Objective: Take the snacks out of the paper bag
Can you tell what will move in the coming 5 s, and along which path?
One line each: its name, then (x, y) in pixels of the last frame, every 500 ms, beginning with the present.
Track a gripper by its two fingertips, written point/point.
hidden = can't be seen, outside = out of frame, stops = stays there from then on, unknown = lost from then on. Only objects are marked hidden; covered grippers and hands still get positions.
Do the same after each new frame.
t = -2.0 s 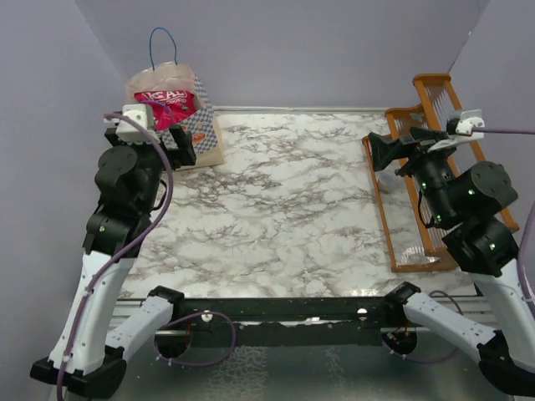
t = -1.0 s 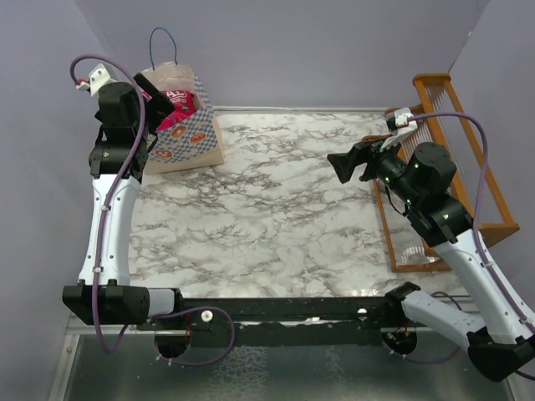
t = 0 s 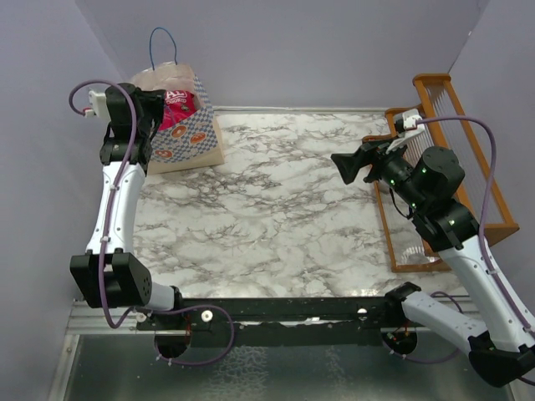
checkered paper bag: (176, 119) (176, 119) (184, 127) (203, 149) (206, 153) (206, 153) (206, 153) (206, 153) (206, 153) (221, 170) (251, 186)
red snack bag: (166, 110) (166, 110) (177, 119) (197, 139) (201, 144) (201, 144) (201, 144) (201, 144) (201, 144) (225, 163) (250, 177)
robot's left gripper: (161, 98)/(162, 91) (172, 107)/(172, 106) (226, 118)/(226, 118) (260, 135)/(261, 131) (205, 159)/(221, 144) (155, 152)/(180, 142) (134, 153)/(160, 144) (131, 152)/(159, 144) (125, 150)/(153, 144) (158, 133)/(185, 132) (210, 125)/(232, 129)
robot's right gripper: (334, 153)/(364, 141) (333, 152)/(363, 140) (315, 161)/(340, 144) (301, 165)/(320, 148) (277, 159)/(292, 147) (212, 167)/(231, 160) (209, 139)/(227, 136) (203, 135)/(219, 136) (203, 133)/(205, 133) (256, 148)/(257, 147) (311, 175)/(312, 174)

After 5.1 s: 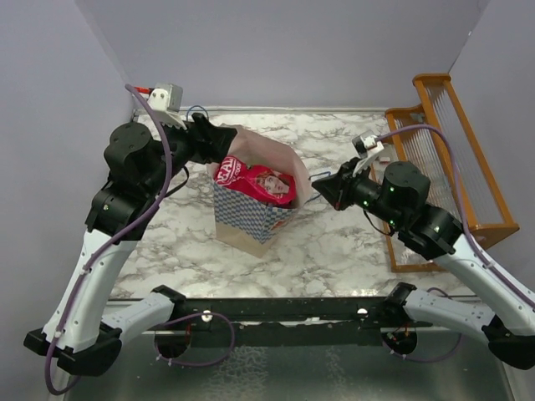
checkered paper bag: (257, 190) (275, 202) stops
red snack bag: (255, 180) (273, 194) (279, 200) (274, 195) (274, 197) (275, 198) (274, 199) (273, 197) (266, 178) (256, 154) (240, 99)
robot's left gripper: (215, 125)/(236, 129) (241, 140)/(258, 144) (269, 176)/(287, 183) (254, 151)/(277, 158) (251, 170)/(272, 179) (243, 178)/(268, 187) (253, 185)/(262, 189) (260, 183)/(261, 183) (258, 161)/(258, 161) (240, 128)/(240, 129) (208, 60)/(208, 60)
robot's right gripper: (314, 181)/(315, 180) (324, 188)/(325, 187) (305, 207)/(306, 206) (298, 186)/(299, 185) (297, 183)/(298, 181) (295, 189)/(297, 188) (296, 190)/(297, 189) (296, 194)/(298, 193) (304, 194)/(306, 193) (315, 189)/(317, 189) (313, 189)/(315, 188)

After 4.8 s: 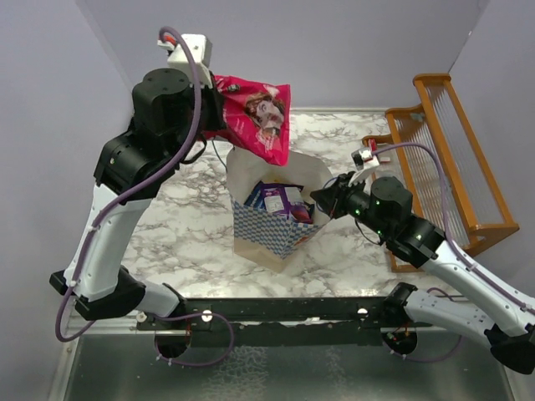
checkered paper bag: (277, 206) (275, 202) (274, 202) (274, 202) (274, 202) (277, 198) (267, 196) (264, 194) (271, 194) (271, 195) (269, 199)
red snack bag: (251, 117) (224, 70) (189, 98) (178, 126) (183, 140) stops
purple snack packet: (284, 204) (284, 204) (284, 204) (284, 204) (282, 201) (283, 197) (281, 195) (275, 190) (281, 189) (279, 190) (271, 194)
blue Kettle potato chips bag: (277, 208) (277, 208) (277, 208) (277, 208) (277, 206) (281, 203) (279, 201) (278, 196) (282, 195) (281, 196) (277, 198)
robot's left gripper: (222, 96)/(222, 96) (190, 44)/(190, 44) (162, 79)/(162, 79) (156, 115)/(156, 115) (163, 138)/(167, 135) (172, 141)/(184, 127) (145, 124)/(166, 107) (179, 95)/(199, 88) (199, 101)/(215, 95) (199, 119)/(217, 115) (214, 160)/(225, 161)
robot's right gripper: (312, 192)/(314, 191) (316, 184)/(319, 183) (318, 183)/(320, 181) (322, 178)/(324, 177) (329, 175)/(332, 174) (337, 166)/(339, 164) (308, 154)/(310, 153) (309, 141)/(310, 140) (308, 136)/(310, 135) (275, 162)/(276, 161) (272, 143)/(274, 142)

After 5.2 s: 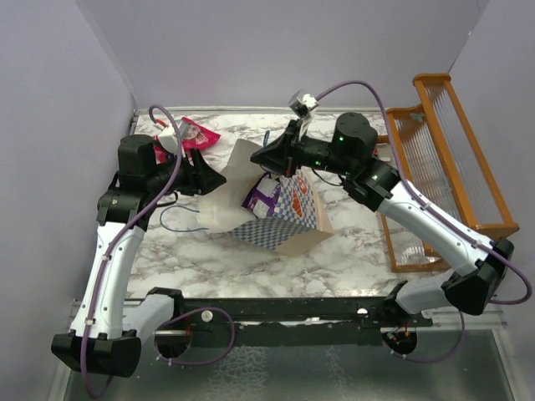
checkered paper bag: (267, 201) (265, 200) (264, 191) (266, 191) (274, 195) (287, 194) (293, 195) (293, 195) (283, 185) (279, 172) (277, 165)
purple snack packet: (266, 196) (263, 194) (261, 189) (266, 189) (274, 194) (280, 193) (280, 193) (280, 193) (274, 188) (270, 178) (267, 173)
blue Kettle potato chips bag: (274, 200) (272, 197) (272, 192) (277, 192) (289, 198) (294, 199) (294, 200) (294, 200) (287, 192) (283, 174) (279, 161)
robot's left gripper: (215, 177)/(225, 178) (207, 169)/(222, 169) (190, 161)/(214, 154) (153, 176)/(182, 162) (182, 179)/(191, 174) (200, 164)/(200, 164) (218, 149)/(218, 148) (222, 147)/(222, 147) (222, 147)/(222, 147) (238, 153)/(238, 153) (241, 191)/(244, 190)
robot's right gripper: (252, 156)/(252, 155) (277, 131)/(279, 130) (292, 126)/(293, 124) (292, 139)/(294, 137) (315, 158)/(317, 157) (314, 164)/(320, 162) (335, 175)/(367, 173) (341, 155)/(365, 155) (338, 118)/(340, 117) (302, 75)/(304, 73) (275, 95)/(277, 93)

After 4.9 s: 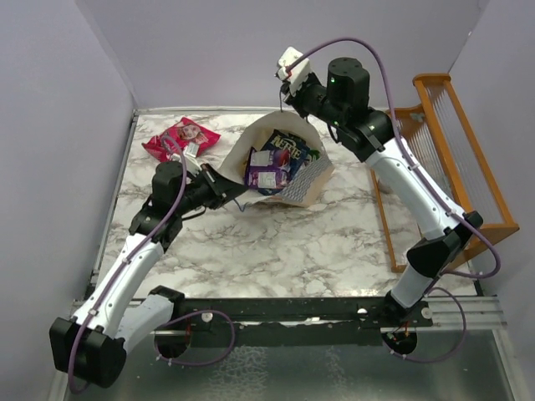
checkered paper bag: (278, 161) (273, 181) (273, 181) (273, 177) (275, 173) stops
purple snack packet: (267, 170) (263, 186) (263, 186) (264, 185) (267, 183) (267, 183) (267, 183) (267, 181) (265, 175) (256, 158) (183, 141)
blue Kettle potato chips bag: (281, 159) (271, 171) (271, 171) (274, 171) (275, 171) (275, 171) (275, 171) (275, 171) (276, 172) (274, 172) (271, 172)
robot's left gripper: (246, 187)/(247, 187) (206, 213)/(225, 208) (219, 186)/(231, 185) (278, 183)/(286, 185) (274, 178)/(279, 178) (274, 178)/(284, 178) (264, 174)/(285, 175) (272, 170)/(273, 171) (273, 170)/(273, 170) (266, 161)/(266, 161) (191, 135)/(191, 135)
robot's right gripper: (280, 89)/(282, 87) (267, 111)/(268, 109) (264, 116)/(265, 114) (269, 104)/(270, 102) (272, 100)/(273, 99) (272, 101)/(273, 100) (270, 104)/(271, 103) (273, 112)/(275, 110) (278, 111)/(280, 110) (287, 110)/(289, 108) (292, 108)/(293, 106)

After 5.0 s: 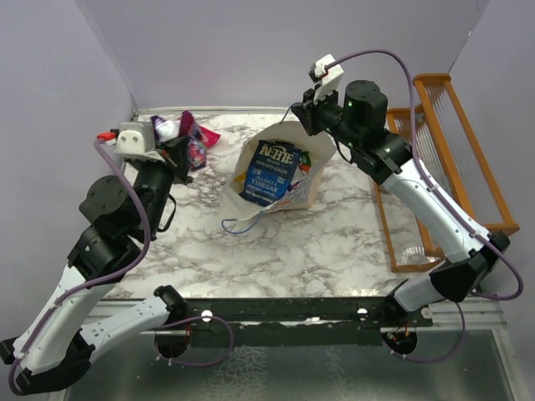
checkered paper bag: (275, 171) (277, 175) (277, 176) (277, 178) (277, 180) stops
purple snack packet: (182, 140) (146, 169) (152, 199) (156, 202) (157, 202) hidden (157, 202) stops
robot's left gripper: (189, 135)/(189, 135) (164, 150)/(164, 150) (147, 174)/(147, 174) (142, 183)/(159, 173) (169, 158)/(183, 153) (235, 152)/(244, 156) (282, 174)/(283, 175) (277, 175)/(277, 175) (285, 175)/(287, 176) (287, 172)/(301, 176) (279, 166)/(300, 173)
robot's right gripper: (292, 108)/(293, 106) (292, 110)/(294, 109) (291, 112)/(293, 111) (289, 115)/(290, 114) (285, 124)/(286, 123) (284, 124)/(286, 122) (284, 123)/(285, 121) (282, 122)/(283, 120) stops

